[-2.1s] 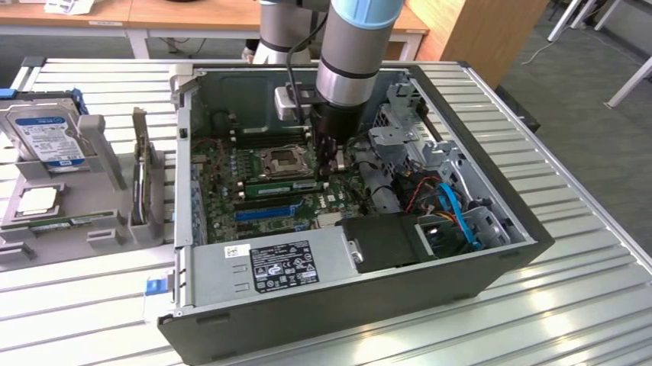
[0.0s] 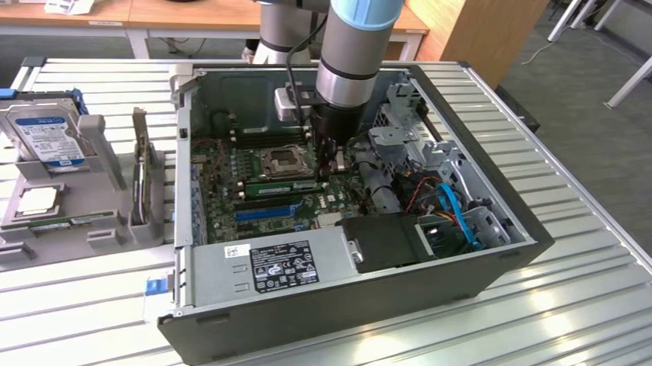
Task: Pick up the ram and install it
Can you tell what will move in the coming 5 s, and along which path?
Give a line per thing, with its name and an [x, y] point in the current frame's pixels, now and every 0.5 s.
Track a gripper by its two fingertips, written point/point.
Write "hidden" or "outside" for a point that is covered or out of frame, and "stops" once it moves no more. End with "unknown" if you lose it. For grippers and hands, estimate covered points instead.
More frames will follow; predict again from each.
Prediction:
black robot gripper: [322, 182]/[322, 179] [323, 180]/[323, 177] [323, 178]/[323, 175] [324, 177]/[324, 174] [324, 175]/[324, 172] [325, 173]/[325, 169] stops

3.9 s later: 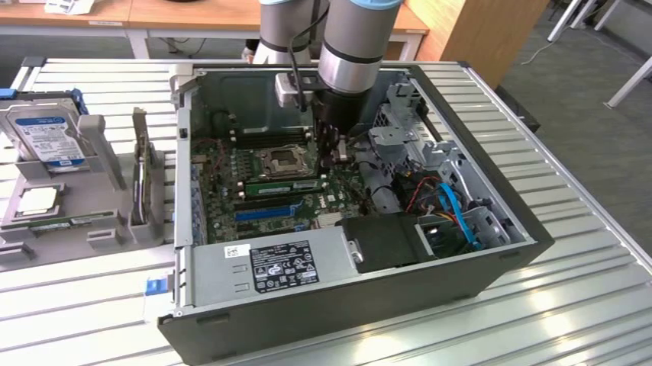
black robot gripper: [326, 169]/[326, 166] [326, 169]/[326, 166] [325, 169]/[325, 166] [322, 169]/[322, 166] [320, 169]/[320, 166] [317, 170]/[317, 167] [314, 170]/[314, 167] [312, 171]/[312, 168] [309, 172]/[309, 169] [306, 172]/[306, 169] [302, 174]/[302, 171]

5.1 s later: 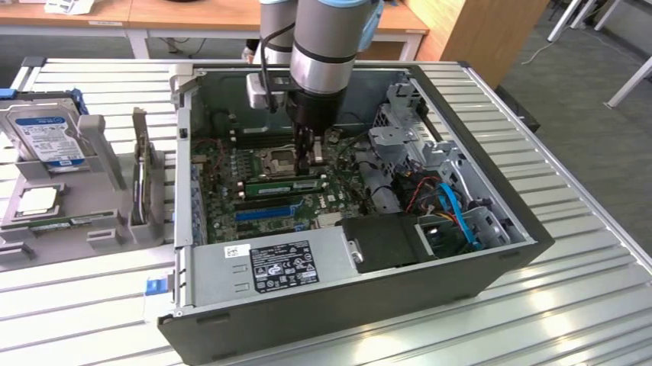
black robot gripper: [302, 174]/[302, 171] [299, 175]/[299, 172] [295, 175]/[295, 172] [292, 176]/[292, 173] [288, 177]/[288, 174] [284, 177]/[284, 174] [280, 178]/[280, 175] [277, 178]/[277, 175] stops

